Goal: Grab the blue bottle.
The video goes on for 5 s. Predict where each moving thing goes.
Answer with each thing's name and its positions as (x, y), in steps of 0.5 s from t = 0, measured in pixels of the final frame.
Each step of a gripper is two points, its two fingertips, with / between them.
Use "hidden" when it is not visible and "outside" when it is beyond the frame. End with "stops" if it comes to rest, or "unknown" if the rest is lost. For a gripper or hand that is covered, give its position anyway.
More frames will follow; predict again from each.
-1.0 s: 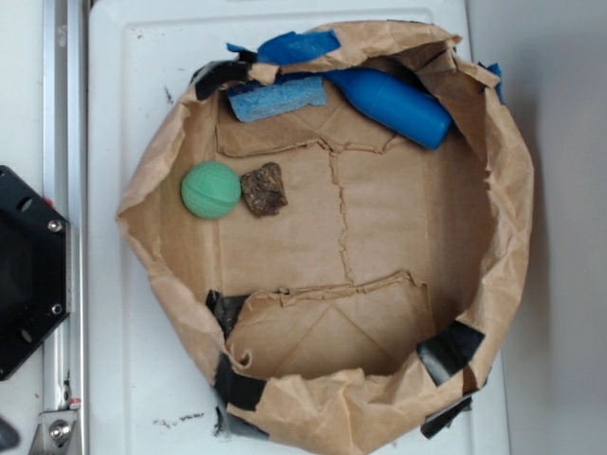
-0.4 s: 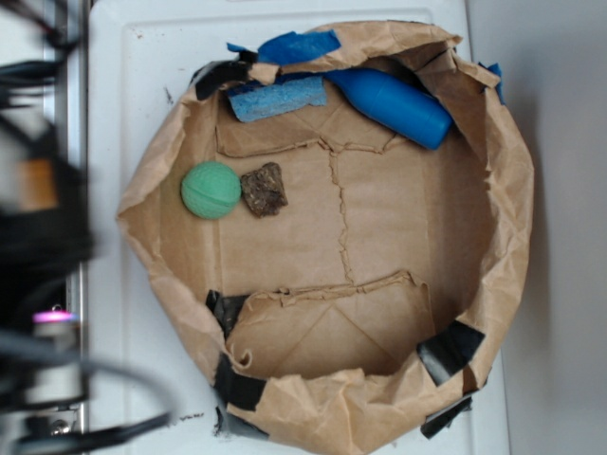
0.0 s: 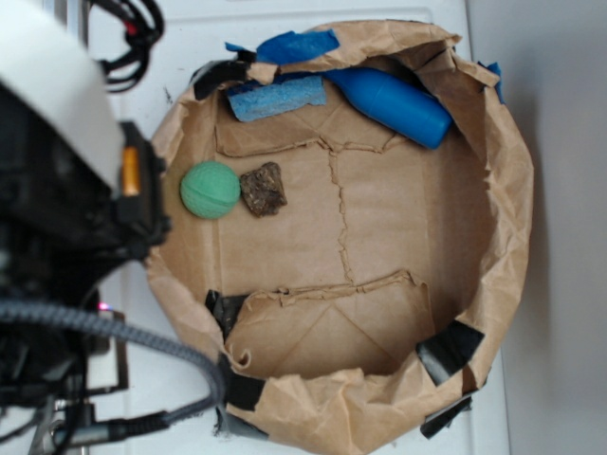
black robot gripper: (90, 185)/(81, 270) (112, 182)/(101, 268) (237, 175)/(218, 256) (322, 162)/(296, 235) (341, 121)/(313, 189) (358, 101)/(333, 167) (376, 98)/(352, 162) (396, 96)/(370, 157) (410, 91)/(384, 149) (408, 87)/(385, 141) (407, 82)/(386, 134)

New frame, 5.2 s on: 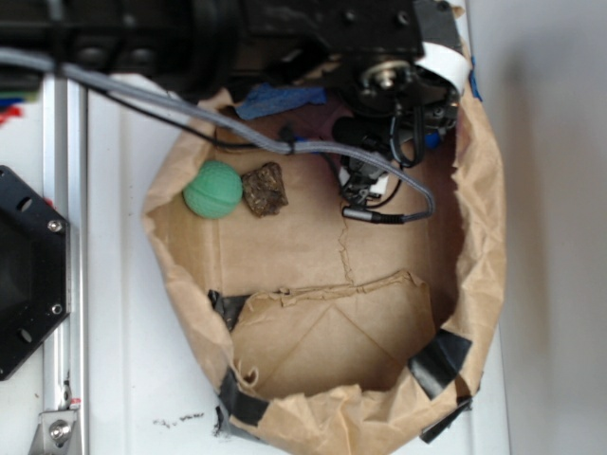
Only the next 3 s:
blue plastic bottle: (389, 104) (388, 116) (392, 126) (387, 130) (346, 150) (279, 190) (292, 191)
black robot gripper: (406, 81)/(387, 131) (412, 98)/(395, 143) (417, 110)/(400, 154) (414, 114)/(396, 158) (377, 134)/(356, 181) (315, 173)/(292, 226) (330, 171)/(314, 226)

